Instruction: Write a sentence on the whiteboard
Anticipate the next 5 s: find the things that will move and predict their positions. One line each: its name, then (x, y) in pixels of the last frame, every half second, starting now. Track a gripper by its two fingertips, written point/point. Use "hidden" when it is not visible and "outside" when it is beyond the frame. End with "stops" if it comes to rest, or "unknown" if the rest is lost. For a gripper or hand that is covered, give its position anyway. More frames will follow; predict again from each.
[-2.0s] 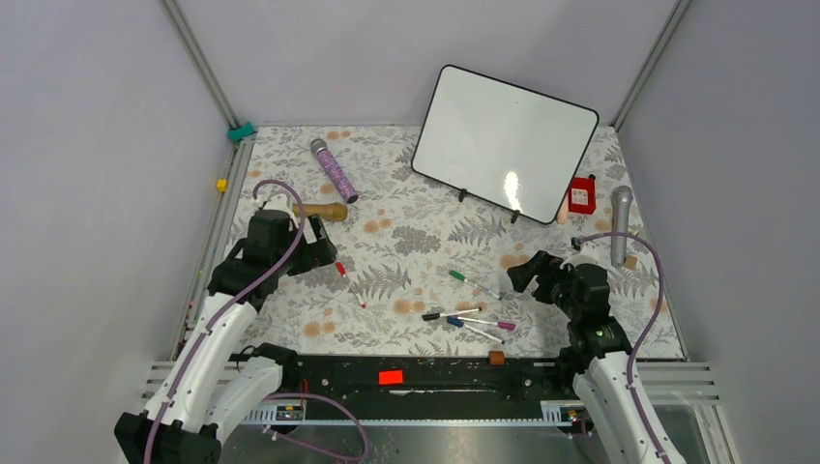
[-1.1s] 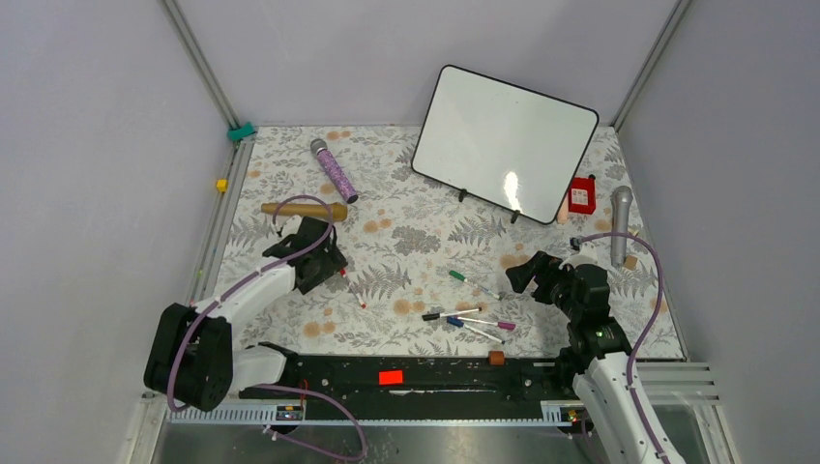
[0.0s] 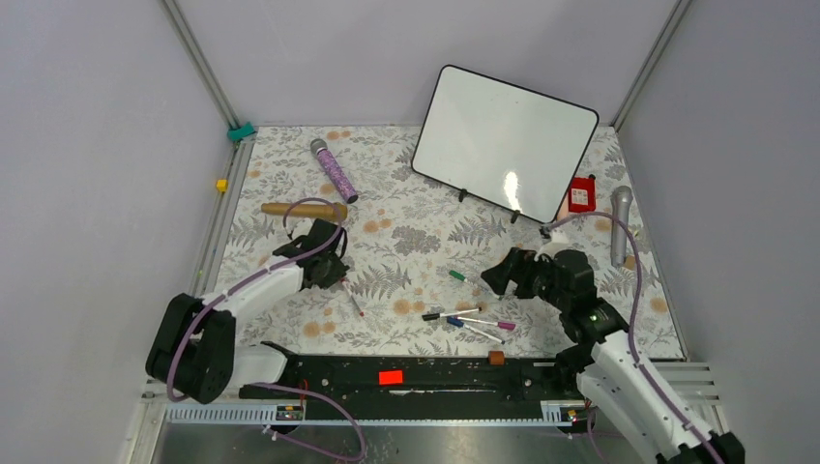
white marker with red tip: (352, 299) (369, 286) (380, 278) (382, 275) (383, 274) (414, 289) (443, 302) (459, 307) (467, 301) (473, 292) (467, 299)
red marker cap: (343, 282) (355, 267) (362, 262) (364, 259) (365, 260) (351, 268) (340, 277) (340, 284) (350, 273) hidden hidden
robot's left gripper: (339, 277)/(340, 276) (354, 266)/(355, 265) (362, 261)/(363, 260) (364, 261)/(365, 259) (364, 260)/(365, 258) (341, 256)/(341, 255) (335, 281)/(335, 279) (337, 287)/(341, 282) (344, 274)/(372, 256) (391, 255)/(417, 272) (427, 276)/(437, 304)
robot's right gripper: (482, 274)/(508, 274) (405, 282)/(432, 275) (371, 275)/(387, 269) (369, 276)/(384, 270) (380, 273)/(382, 272) (410, 290)/(412, 290) (440, 300)/(443, 299) (458, 306)/(460, 305) (464, 290)/(467, 290) (469, 289)/(472, 288) (462, 298)/(465, 297)

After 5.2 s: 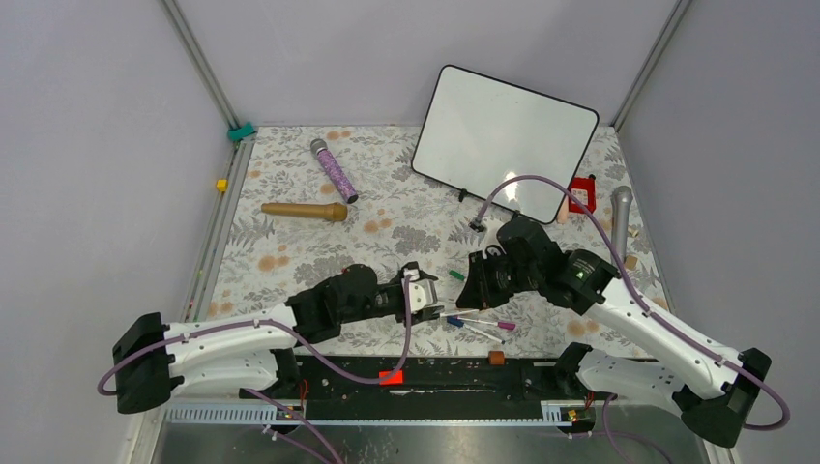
white marker with red tip: (464, 302) (457, 300) (453, 299) (455, 296) (480, 274) (541, 227) (594, 187) (606, 169) (597, 162) stops
robot's left gripper: (438, 280)/(443, 305) (443, 299)/(444, 301) (444, 301)/(444, 303) (442, 299)/(443, 303) (417, 251)/(439, 282) (373, 200)/(404, 203) (385, 141)/(409, 137) (405, 133)/(420, 126) (414, 144)/(425, 135) (421, 160)/(426, 154) (420, 159)/(425, 153)
robot's right gripper: (458, 303)/(461, 302) (452, 303)/(454, 302) (443, 299)/(454, 296) (446, 300)/(447, 299) (475, 278)/(478, 278) (534, 216)/(537, 217) (607, 188)/(609, 191) (615, 167)/(618, 169) (601, 163)/(603, 166) (585, 163)/(587, 164) (603, 168)/(605, 170)

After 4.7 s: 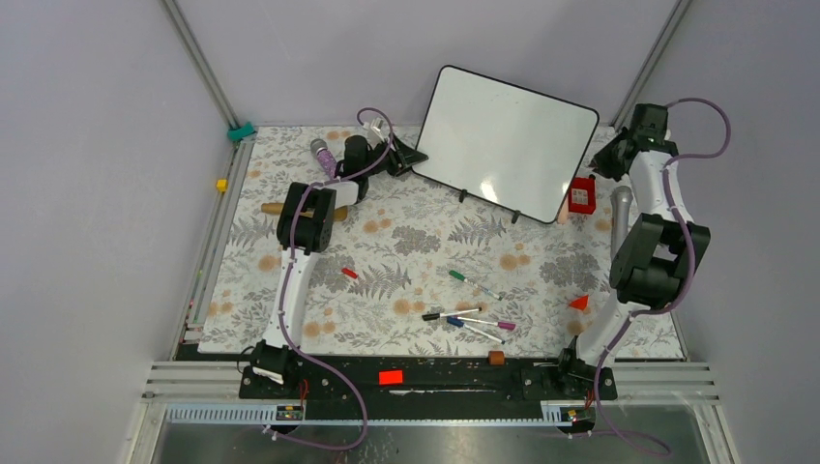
black-framed whiteboard: (505, 145) (509, 138) (506, 142) (503, 144) (491, 145) (470, 155) (455, 162) (450, 165) (450, 166) (451, 168) (460, 180)
white marker with red tip: (594, 163) (598, 159) (591, 156) (584, 160) (576, 168) (571, 168) (567, 146) (550, 131) (533, 127) hidden hidden
robot's left gripper: (420, 161)/(425, 156) (421, 144)/(426, 139) (424, 147)/(426, 144) (423, 156)/(425, 155) (416, 169)/(418, 168) (406, 197)/(407, 197) (390, 208)/(390, 208) stops
robot's right gripper: (593, 165)/(595, 167) (595, 161)/(596, 163) (585, 151)/(587, 153) (575, 165)/(576, 167) (572, 169)/(573, 171) (567, 172)/(568, 174) (570, 152)/(572, 154) (545, 127)/(546, 130) (516, 125)/(516, 128) (502, 125)/(502, 127) (504, 155)/(504, 158)

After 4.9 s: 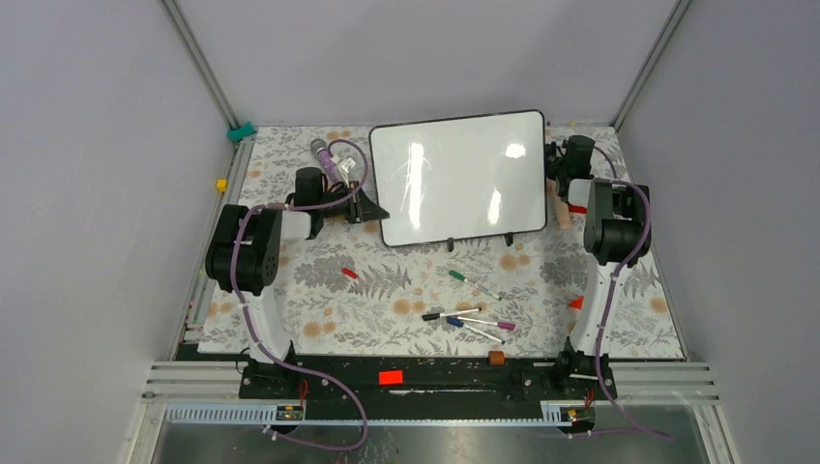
black-framed whiteboard: (459, 178) (466, 195) (469, 212) (468, 223) stops
white marker with red tip: hidden hidden hidden hidden hidden (565, 208) (580, 210) (598, 219) (604, 241) (603, 250) (599, 251)
robot's left gripper: (387, 213)/(388, 213) (385, 216)/(387, 216) (383, 233)/(386, 234) (379, 246)/(383, 247) (375, 238)/(390, 240) (354, 229)/(381, 229) (327, 219)/(357, 213) (319, 216)/(351, 209) (333, 220)/(361, 210) (341, 219)/(369, 210) (317, 215)/(348, 201)
robot's right gripper: (502, 153)/(502, 155) (509, 185)/(509, 187) (511, 198)/(511, 200) (510, 213)/(510, 215) (526, 202)/(526, 204) (550, 196)/(550, 198) (575, 197)/(575, 200) (596, 217)/(597, 219) (605, 238)/(607, 241) (603, 248)/(605, 250) (594, 247)/(595, 250)

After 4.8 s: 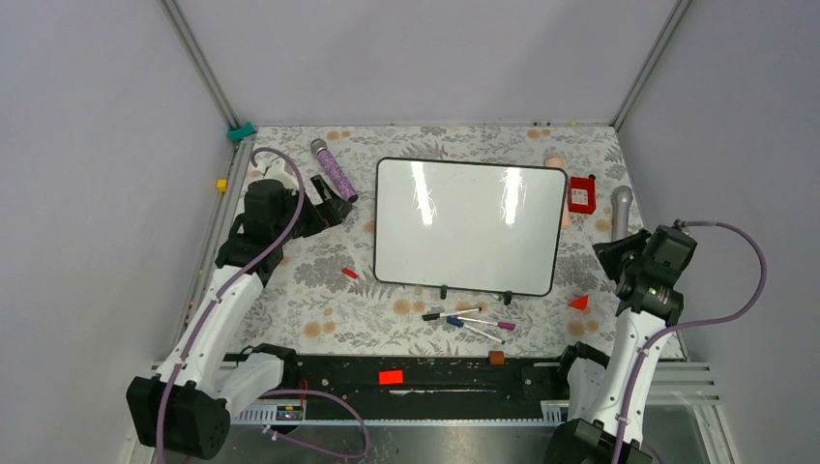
white marker with red tip: (598, 249) (601, 257) (599, 263) (591, 258) (571, 232) (563, 231) (554, 232) (548, 234) stops
robot's left gripper: (320, 217)/(351, 205) (328, 187)/(359, 172) (329, 175)/(364, 162) (331, 185)/(364, 173) (339, 184)/(370, 170) (349, 185)/(377, 173) (344, 200)/(368, 188) (359, 216)/(382, 213) (367, 229)/(390, 236) (368, 235)/(385, 244) (380, 246)/(384, 249)
robot's right gripper: (597, 246)/(598, 249) (595, 253)/(596, 256) (600, 268)/(601, 271) (589, 255)/(590, 258) (570, 229)/(572, 231) (560, 225)/(562, 227) (552, 231)/(554, 232) (549, 231)/(551, 233) stops

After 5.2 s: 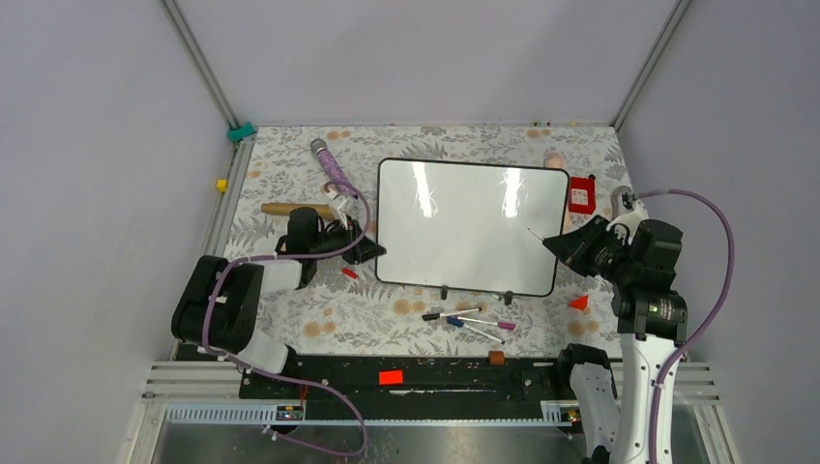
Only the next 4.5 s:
white marker with red tip: (546, 241) (546, 241) (542, 241) (520, 240) (492, 246) (453, 230) hidden hidden hidden hidden
robot's left gripper: (383, 248)/(386, 250) (392, 260)/(392, 260) (385, 258)/(385, 259) (381, 265)/(381, 266) stops
robot's right gripper: (545, 240)/(548, 242) (545, 241)/(547, 242) (542, 240)/(544, 242) (521, 238)/(524, 239) (498, 242)/(501, 243) (448, 232)/(452, 231) (426, 208)/(430, 208) (393, 203)/(396, 203) (384, 196)/(388, 195) (387, 195)/(391, 194)

